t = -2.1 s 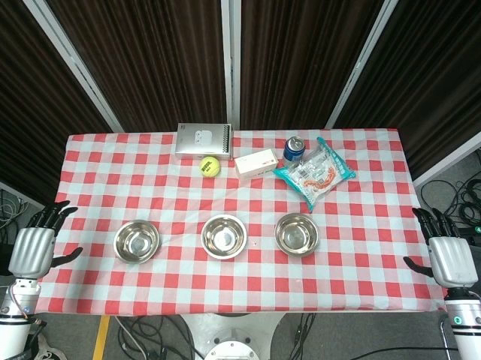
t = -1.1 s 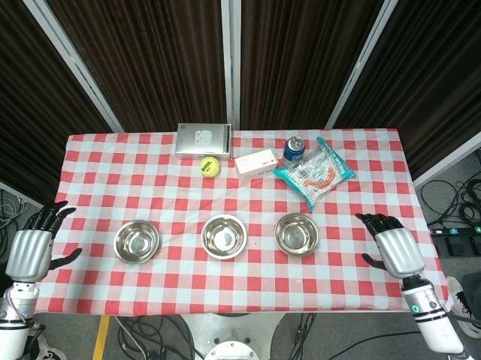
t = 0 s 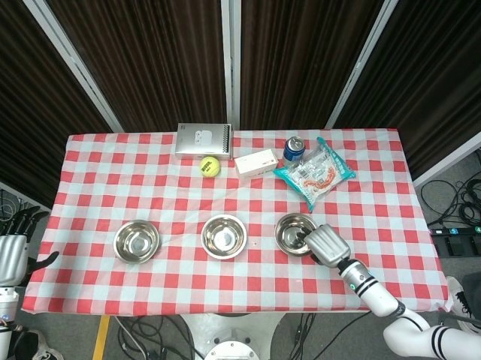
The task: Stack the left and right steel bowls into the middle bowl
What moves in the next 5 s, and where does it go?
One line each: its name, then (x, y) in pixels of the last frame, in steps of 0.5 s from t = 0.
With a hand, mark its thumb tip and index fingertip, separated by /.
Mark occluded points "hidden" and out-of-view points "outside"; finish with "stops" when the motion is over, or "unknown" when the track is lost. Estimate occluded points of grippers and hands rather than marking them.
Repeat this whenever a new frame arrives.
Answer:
steel bowl: (296, 234) (297, 234) (301, 232) (299, 226) (279, 220) (242, 217) (224, 226) (223, 236) stops
left robot hand: (58, 253)/(48, 213) (59, 254)/(49, 214) (59, 253)/(48, 214) (58, 252)/(48, 212) (60, 252)/(50, 211) (63, 252)/(53, 210) (60, 250)/(46, 209) (58, 250)/(43, 208) (72, 255)/(65, 214) (92, 264)/(94, 223) (109, 272)/(118, 239)
right robot hand: (311, 256)/(298, 236) (311, 254)/(297, 236) (307, 250)/(296, 236) (307, 246)/(295, 232) (289, 241)/(277, 226) (251, 236)/(241, 225) (235, 243)/(224, 232) (240, 241)/(225, 225) (306, 238)/(293, 206) (387, 253)/(382, 201) (400, 259)/(400, 205)

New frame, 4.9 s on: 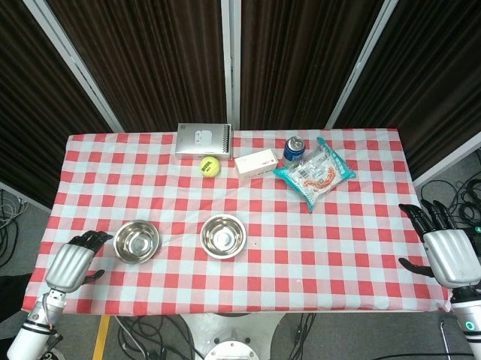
steel bowl: (137, 241) (137, 241) (137, 241) (137, 241) (136, 241) (133, 238) (144, 235) (186, 220) (217, 229) (223, 236) (223, 236)
left robot hand: (104, 272)/(112, 237) (132, 272)/(144, 247) (129, 267)/(140, 244) (125, 266)/(136, 247) (129, 261)/(135, 245) (129, 259)/(136, 244) (141, 255)/(148, 240) (181, 241)/(189, 227) (213, 250)/(222, 236) (209, 253)/(220, 236) (155, 230)/(163, 206)
right robot hand: (400, 259)/(400, 205) (401, 257)/(402, 202) (404, 255)/(406, 201) (404, 255)/(406, 201) (405, 255)/(408, 201) (408, 255)/(411, 201) (410, 251)/(417, 196) (422, 240)/(439, 184) (425, 236)/(449, 180) (425, 236)/(449, 180) (412, 245)/(426, 191)

